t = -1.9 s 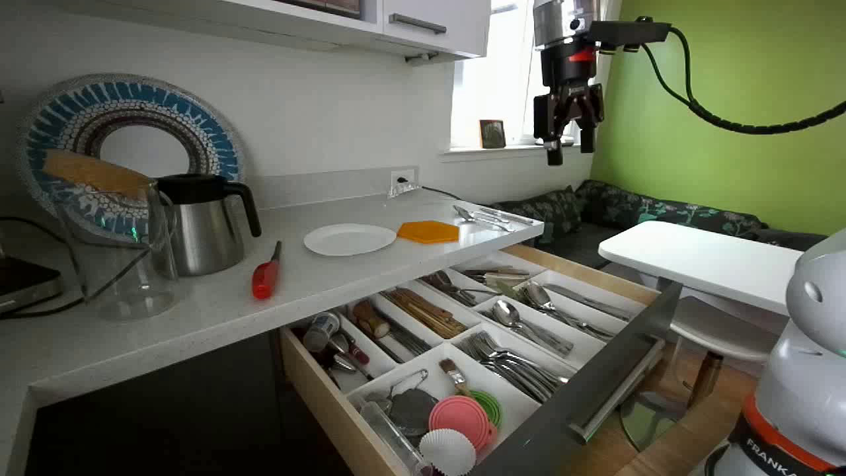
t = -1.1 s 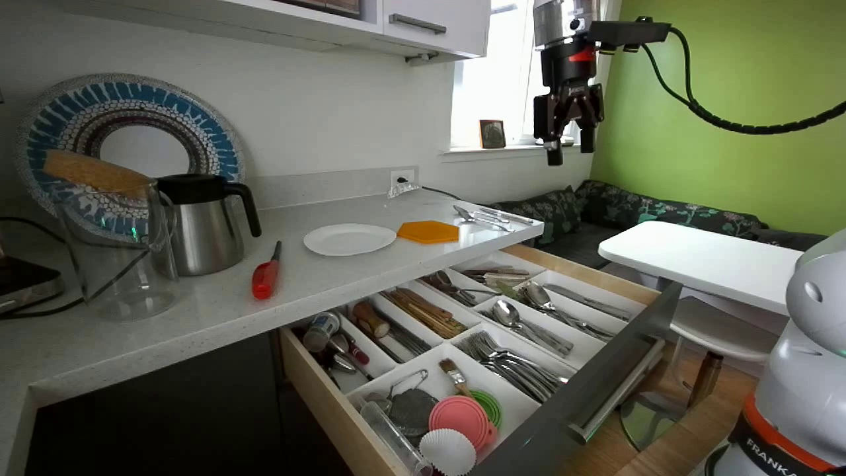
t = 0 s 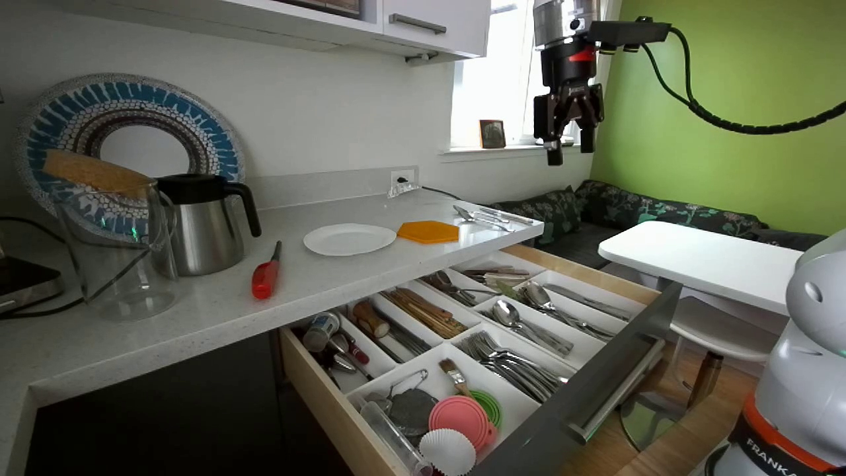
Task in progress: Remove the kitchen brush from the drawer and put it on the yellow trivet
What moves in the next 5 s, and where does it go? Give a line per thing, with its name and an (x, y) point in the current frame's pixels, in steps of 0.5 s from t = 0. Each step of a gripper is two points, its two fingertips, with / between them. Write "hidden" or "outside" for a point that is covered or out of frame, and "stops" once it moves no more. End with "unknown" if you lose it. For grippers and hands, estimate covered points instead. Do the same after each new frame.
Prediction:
gripper: (588, 153)/(558, 165) (588, 153)/(558, 165) (577, 179)/(550, 192) (582, 241)/(551, 258) (574, 297)/(540, 316) (573, 298)/(540, 318) (555, 322)/(511, 339) (515, 347)/(468, 358) (502, 368)/(456, 378) (493, 379)/(460, 386) (493, 387)/(461, 394)

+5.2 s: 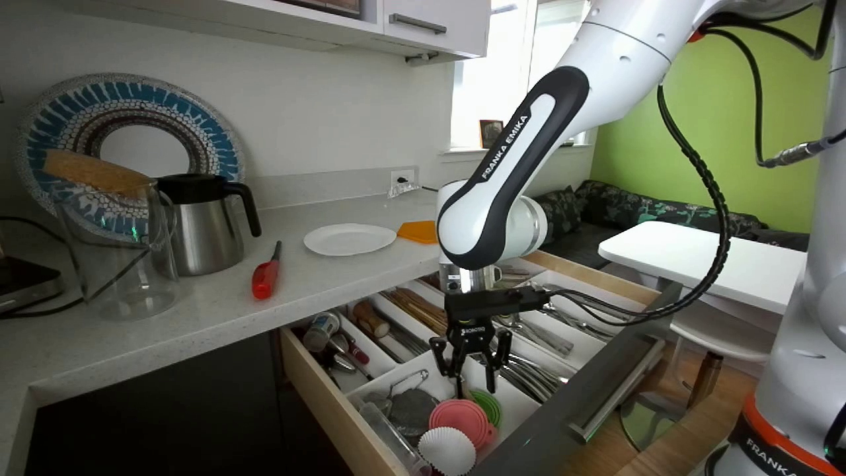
wooden kitchen brush: (461, 387) (461, 387) (461, 387) (464, 387) (459, 374) stops
gripper: (491, 390)/(461, 396) (486, 392)/(460, 397) (480, 388)/(452, 392) (470, 391)/(459, 393) (464, 377)/(454, 378) (473, 360)/(463, 361) (455, 313)/(446, 314) (478, 338)/(450, 344) (488, 361)/(443, 371) (472, 380)/(441, 386) (465, 387)/(441, 391)

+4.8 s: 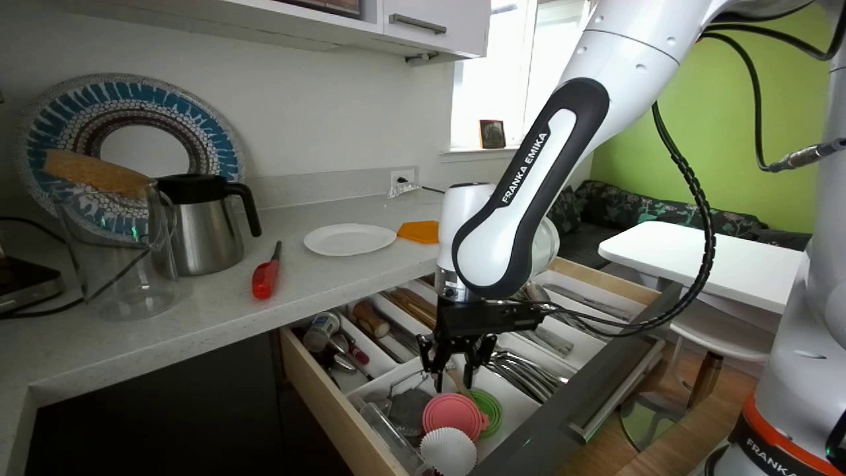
wooden kitchen brush: (452, 373) (454, 373) (451, 357) (449, 316) (465, 276) (463, 273) (455, 249) (452, 235) (450, 231) (440, 223) (428, 224)
gripper: (466, 385)/(439, 389) (458, 386)/(450, 387) (452, 363)/(444, 364) (448, 314)/(441, 314) (466, 275)/(458, 276) (465, 270)/(457, 272) (456, 238)/(449, 239) (459, 231)/(453, 233) (456, 227)/(449, 229) (446, 219)/(441, 220) (435, 227)/(430, 227)

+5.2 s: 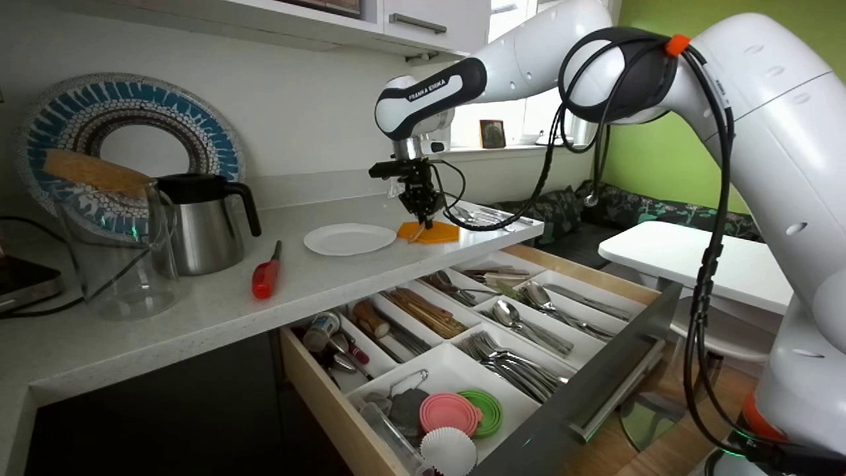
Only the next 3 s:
gripper: (431, 228)/(426, 228) (435, 224)/(431, 223) (437, 228)/(430, 227) (436, 215)/(423, 213) (447, 181)/(417, 182) (461, 166)/(426, 172) (477, 173)/(443, 185)

